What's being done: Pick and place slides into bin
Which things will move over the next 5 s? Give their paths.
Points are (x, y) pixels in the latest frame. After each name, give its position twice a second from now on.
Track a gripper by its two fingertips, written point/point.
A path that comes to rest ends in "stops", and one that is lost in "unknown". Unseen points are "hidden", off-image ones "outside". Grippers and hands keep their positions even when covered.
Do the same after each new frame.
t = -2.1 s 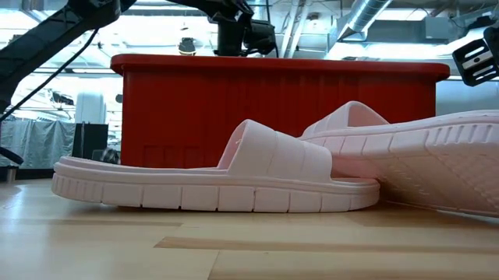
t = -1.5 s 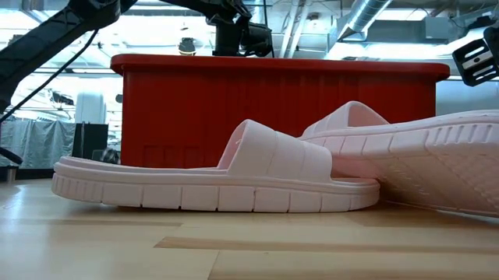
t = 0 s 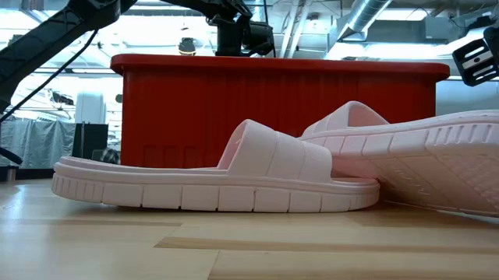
robot's left gripper: (229, 114)/(228, 115) (229, 114)/(228, 115) (233, 114)/(232, 115) (229, 114)/(229, 116) (231, 114)/(230, 116) (248, 83)/(251, 82) outside outside outside outside outside

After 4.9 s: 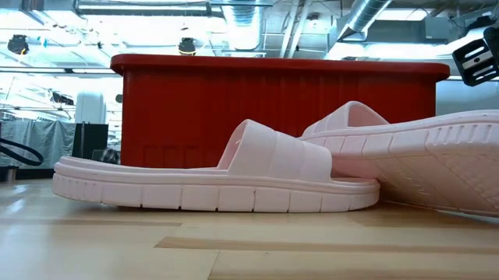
pink slide sandal: (417, 157) (417, 157) (417, 157) (417, 157) (417, 157) (417, 157) (406, 162) (400, 168) stops
robot's right gripper: outside outside outside/(485, 37) outside/(490, 43) outside outside outside outside outside outside outside/(467, 274)

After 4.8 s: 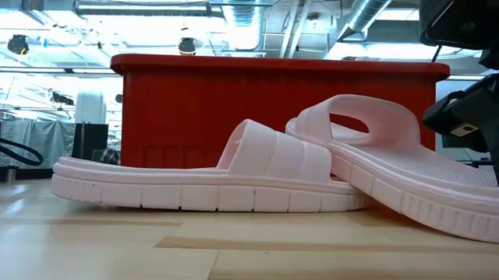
pink slide sandal: (401, 167) (401, 167) (401, 167) (393, 164) (388, 146) (404, 108) (391, 67) (325, 13) (307, 2) (313, 3) (334, 31)
robot's right gripper: outside/(477, 277) outside/(456, 272) (453, 274)/(447, 271) outside (480, 197)/(480, 197) (496, 90)/(496, 90) outside outside outside outside outside

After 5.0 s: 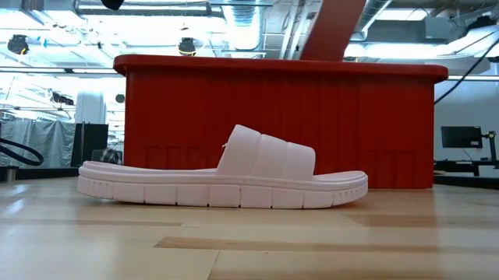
pink slide sandal: (334, 31) (332, 100) hidden hidden hidden hidden hidden hidden hidden hidden hidden
robot's right gripper: outside (342, 53)/(342, 53) (335, 93)/(335, 93) (335, 117)/(335, 117) (344, 123)/(344, 123) (347, 124)/(347, 124) (350, 124)/(348, 124) (350, 124)/(348, 124) (341, 79)/(339, 79) (371, 8)/(369, 10) outside

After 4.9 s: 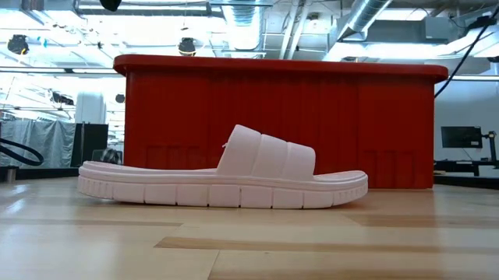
pink slide sandal: (228, 177) (228, 177) (228, 177) (228, 177) (228, 177) (228, 177) (228, 177) (227, 176) (232, 171) (280, 120) (347, 19)
robot's left gripper: outside outside (104, 36)/(57, 32) (103, 93)/(60, 115) (99, 127)/(49, 152) (124, 158)/(77, 182) (119, 172)/(68, 192) (122, 200)/(80, 217) (107, 206)/(100, 209) (174, 119)/(169, 121) outside

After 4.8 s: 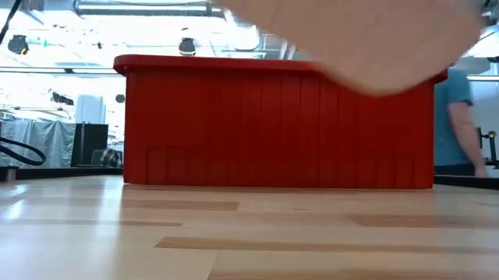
pink slide sandal: (347, 19) hidden (286, 2) (289, 76) hidden hidden hidden hidden hidden hidden hidden
robot's left gripper: outside outside outside (289, 50)/(290, 50) (285, 75)/(286, 75) (277, 79)/(278, 79) (280, 103)/(280, 103) (286, 112)/(286, 112) stops

